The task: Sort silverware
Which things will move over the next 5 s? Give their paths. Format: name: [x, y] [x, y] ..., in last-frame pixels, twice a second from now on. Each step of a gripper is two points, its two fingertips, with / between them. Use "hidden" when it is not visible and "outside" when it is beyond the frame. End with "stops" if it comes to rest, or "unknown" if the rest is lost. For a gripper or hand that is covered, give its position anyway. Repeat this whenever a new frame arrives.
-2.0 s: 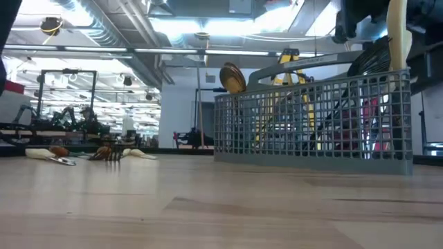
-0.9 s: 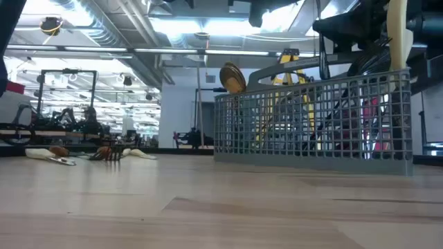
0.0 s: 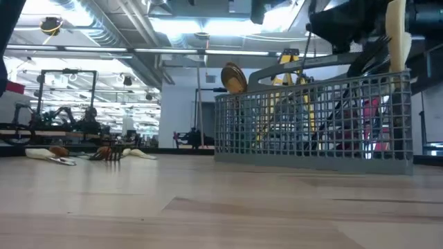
black fork: [307, 46] [300, 42] [306, 41] [321, 45] [322, 76] [327, 90] [329, 95] stops
left gripper: outside outside outside outside outside outside [156, 80]/[161, 73] [122, 94]/[126, 87] [73, 120]/[82, 115] [31, 150]/[48, 144] [28, 157]/[44, 152]
right gripper: [306, 28]/[311, 25] [305, 15]/[308, 10] [309, 12]/[312, 8] [319, 16]/[324, 15] [320, 30]/[327, 28] outside [345, 4]/[354, 3] [340, 16]/[349, 9] [335, 26]/[344, 15] [333, 29]/[342, 17] [333, 29]/[342, 17]

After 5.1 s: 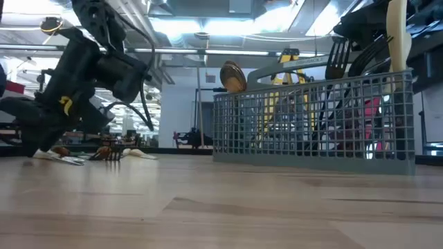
cream-handled knife: [59, 158] [74, 159] [75, 160] [72, 159] [67, 158] [62, 157] [108, 94] [155, 32] hidden hidden hidden
left gripper: [29, 158]/[44, 152] [45, 151]/[64, 150] [54, 160]/[76, 159] [58, 161]/[76, 160] [61, 161]/[72, 159] [64, 161]/[68, 158] [110, 99]/[115, 96] [156, 37]/[162, 33] outside outside outside
right gripper: [333, 29]/[342, 17] [336, 30]/[346, 18] [337, 32]/[347, 18] [337, 30]/[347, 16] [336, 26]/[346, 14] [336, 22]/[345, 11] [329, 18]/[338, 9] [322, 13]/[331, 8] [299, 19]/[300, 5] [274, 28]/[267, 4] [264, 32]/[258, 6]

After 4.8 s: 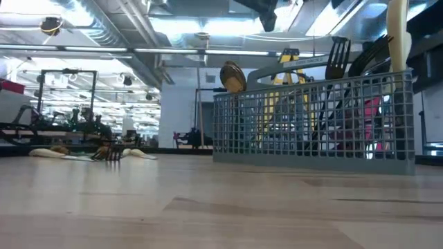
cream-handled knife: hidden [259, 1] [270, 6] [295, 14] [329, 24] [364, 35] [363, 58] [362, 82] [361, 86] stops
left gripper: outside outside outside outside outside outside outside [192, 47]/[198, 42] [181, 84]/[192, 77] [168, 104]/[184, 95] [157, 124]/[176, 117]
right gripper: [267, 30]/[260, 6] [258, 35]/[255, 7] [266, 18]/[269, 4] outside outside outside outside outside outside outside outside

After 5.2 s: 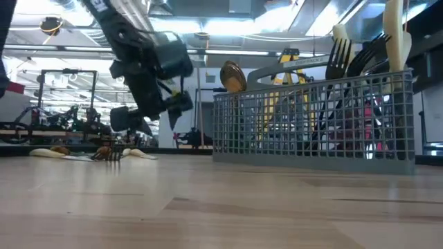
left gripper: [152, 136]/[172, 131] [135, 141]/[157, 138] [131, 148]/[152, 146] [131, 156]/[151, 153] [133, 157]/[146, 154] [134, 158]/[144, 155] [134, 157]/[144, 156] [132, 154]/[143, 153] [132, 152]/[145, 151] [132, 150]/[148, 149] [132, 151]/[151, 149]

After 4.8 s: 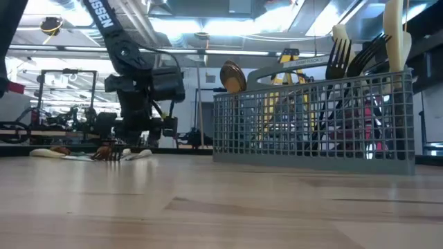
cream-handled knife: [138, 155] [138, 155] [138, 155] [140, 146] [153, 100] hidden hidden hidden [247, 1] stops
left gripper: [132, 149]/[150, 147] [133, 153]/[153, 152] [135, 156]/[154, 156] [142, 147]/[152, 147] [151, 102]/[160, 101] outside outside outside outside outside outside

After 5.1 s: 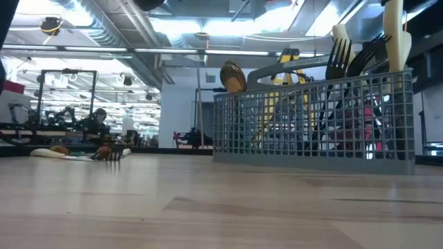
cream-handled knife: [361, 86] [361, 86] [361, 86] [361, 86] [361, 86] [361, 86] [361, 86] [362, 87] [381, 83] [394, 80] [396, 79]
cream-handled knife: [247, 1] [246, 1] [246, 1] hidden hidden hidden [404, 3] [375, 37] [386, 63] [397, 74] [399, 75]
left gripper: outside outside outside outside outside outside outside outside outside [179, 19]/[208, 15] [168, 52]/[196, 49]
right gripper: outside outside outside outside outside outside outside [355, 10]/[368, 6] [363, 23]/[385, 8] [368, 27]/[394, 10] outside

